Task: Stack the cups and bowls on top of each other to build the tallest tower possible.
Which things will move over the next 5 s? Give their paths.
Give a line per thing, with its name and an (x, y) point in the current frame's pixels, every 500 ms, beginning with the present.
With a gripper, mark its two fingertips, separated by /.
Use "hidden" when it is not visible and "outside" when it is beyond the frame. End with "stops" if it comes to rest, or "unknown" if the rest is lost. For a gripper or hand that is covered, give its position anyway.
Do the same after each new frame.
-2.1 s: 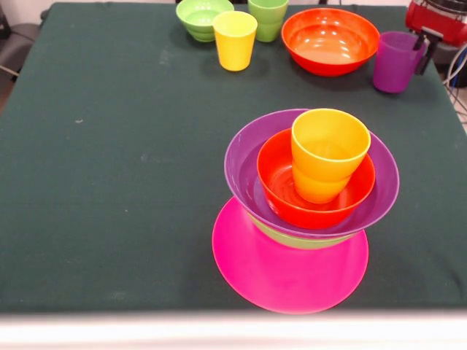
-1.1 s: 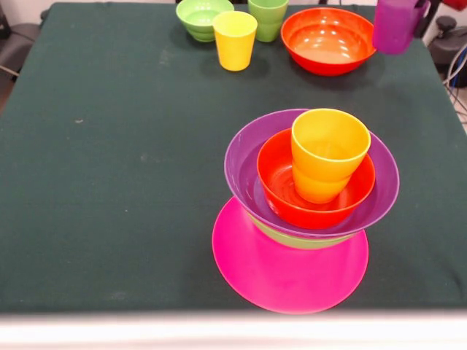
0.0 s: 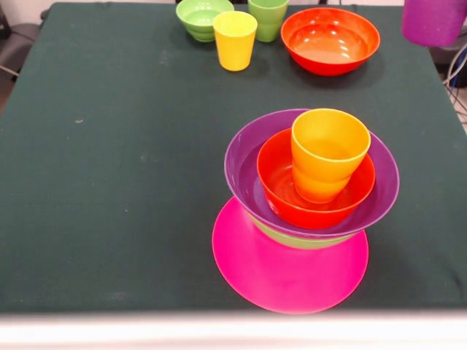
purple cup: (440, 0) (419, 31) (404, 69) (399, 74) (389, 73) (375, 61) (363, 54) (348, 59) (341, 63) (344, 78) (343, 100)
robot gripper: (457, 9)/(466, 19) (435, 50)/(447, 61) (426, 85)/(440, 97) (421, 90)/(435, 103) (411, 90)/(426, 103) (398, 79)/(412, 92) (385, 73)/(400, 85) (369, 80)/(384, 91) (362, 85)/(377, 96) (366, 100)/(380, 112) (363, 122)/(377, 133)

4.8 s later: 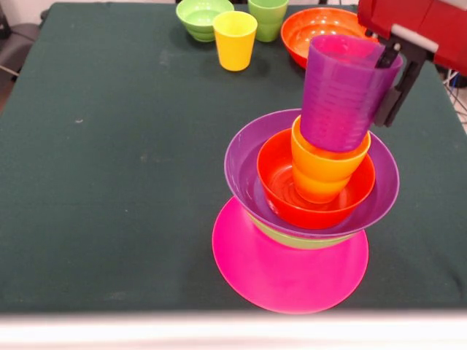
purple cup: (347, 92) (339, 113) (336, 128) stops
robot gripper: (369, 114)/(382, 125) (353, 130)/(375, 146) (339, 132)/(391, 162) (349, 125)/(407, 156) (357, 89)/(422, 118) (343, 43)/(407, 71) (289, 46)/(341, 74) (241, 56)/(281, 80) (215, 59)/(249, 81) (187, 50)/(216, 70) (147, 31)/(171, 51)

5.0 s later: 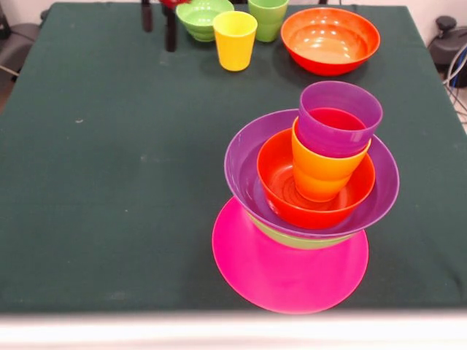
robot gripper: (147, 31)/(171, 51) (122, 19)/(143, 36) (142, 20)/(165, 34) (168, 22)/(193, 32) (178, 17)/(205, 27) (180, 9)/(207, 17) (185, 2)/(213, 8) (183, 0)/(210, 6) stops

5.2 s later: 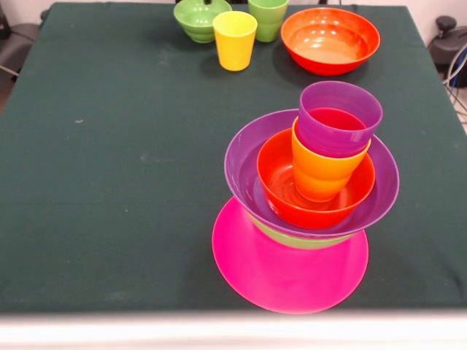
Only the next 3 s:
small green bowl: (202, 19) (202, 19) (202, 19) (202, 19) (205, 20) (200, 22) (189, 28)
robot gripper: (180, 0)/(208, 4) (178, 0)/(206, 3) (175, 0)/(202, 5) (172, 7)/(197, 13) (179, 14)/(189, 17) (174, 15)/(183, 19) (165, 17)/(173, 20)

